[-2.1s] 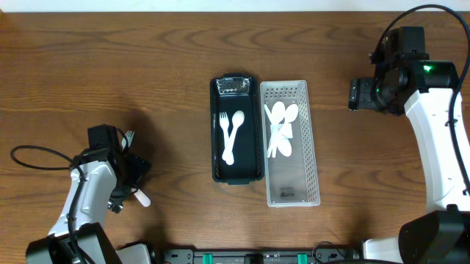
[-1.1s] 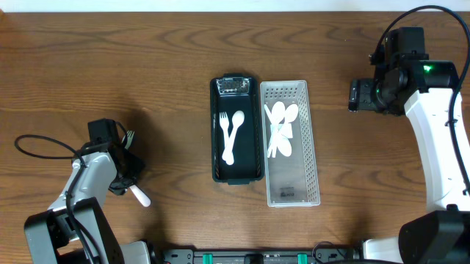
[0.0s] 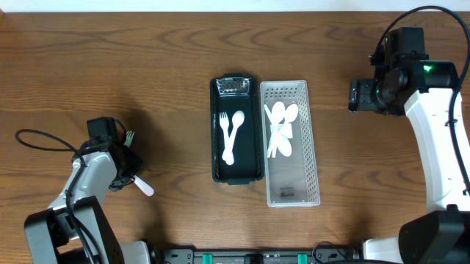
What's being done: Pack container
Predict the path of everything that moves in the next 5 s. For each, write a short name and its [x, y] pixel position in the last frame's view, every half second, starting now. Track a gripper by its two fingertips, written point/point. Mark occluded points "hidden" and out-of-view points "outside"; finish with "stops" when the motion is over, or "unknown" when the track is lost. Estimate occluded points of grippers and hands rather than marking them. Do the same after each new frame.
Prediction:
white plastic fork: [132, 177] [132, 164] [193, 114] [206, 125] [220, 136] stops
robot's left gripper: [126, 173]/[128, 172] [126, 158]/[128, 157] [194, 103]/[196, 103] [232, 122]/[233, 122] [215, 118]/[240, 122] [96, 111]/[129, 102] [100, 140]/[133, 134] [106, 142]/[136, 137] [107, 143]/[135, 140] [110, 144]/[133, 141] [119, 144]/[126, 143]

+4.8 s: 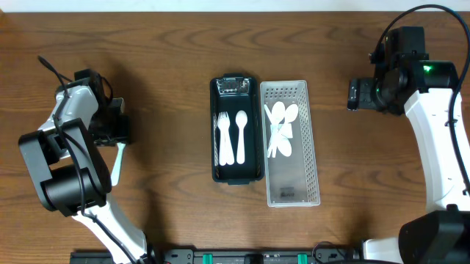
mint green plastic fork: [119, 158] [133, 144] [146, 130] [190, 116] [229, 126] [232, 133] stops
robot's left gripper: [116, 145]/[127, 143] [122, 143]/[129, 143] [137, 131]/[144, 132] [194, 94]/[201, 94] [224, 108]/[231, 108] [219, 114]/[235, 114] [188, 91]/[207, 91] [138, 95]/[157, 92] stops
robot's right gripper: [351, 99]/[386, 102] [351, 99]/[386, 101] [351, 99]/[386, 101] [350, 98]/[386, 101] [350, 100]/[386, 103] [348, 106]/[375, 108] [327, 119]/[329, 119] [313, 132]/[314, 132] [313, 120]/[315, 119] [298, 86]/[298, 86] [282, 94]/[282, 94]

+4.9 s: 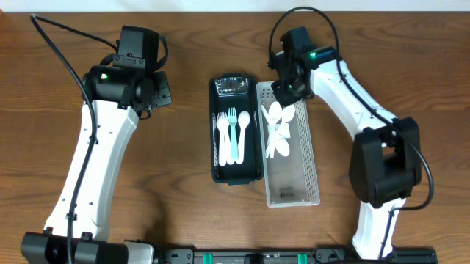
white perforated basket: [288, 144] [287, 135] [286, 131] stops
robot's left gripper: [137, 96]/[157, 92] [137, 96]/[157, 92] [135, 96]/[159, 92] [127, 92]/[167, 84] [120, 98]/[162, 90] [100, 157]/[144, 146] [94, 178]/[138, 165] stops
robot's right gripper: [283, 96]/[283, 96] [281, 78]/[283, 77] [283, 75]/[288, 73] [320, 31]/[362, 26] [364, 30]/[410, 33] [371, 106]/[417, 115] [371, 146]/[415, 158] [364, 171]/[407, 181] [362, 162]/[403, 171] [347, 146]/[389, 147] [345, 147]/[387, 146]

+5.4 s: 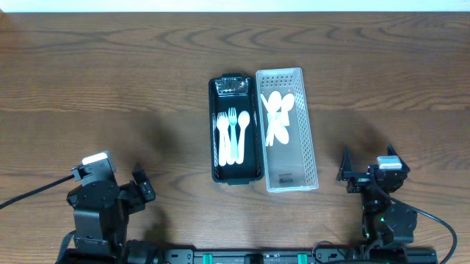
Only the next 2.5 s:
robot's left gripper: [94, 180]/[137, 166] [94, 186]/[138, 173] [104, 174]/[145, 163] [121, 156]/[161, 156] [126, 154]/[166, 157] [127, 154]/[166, 157]

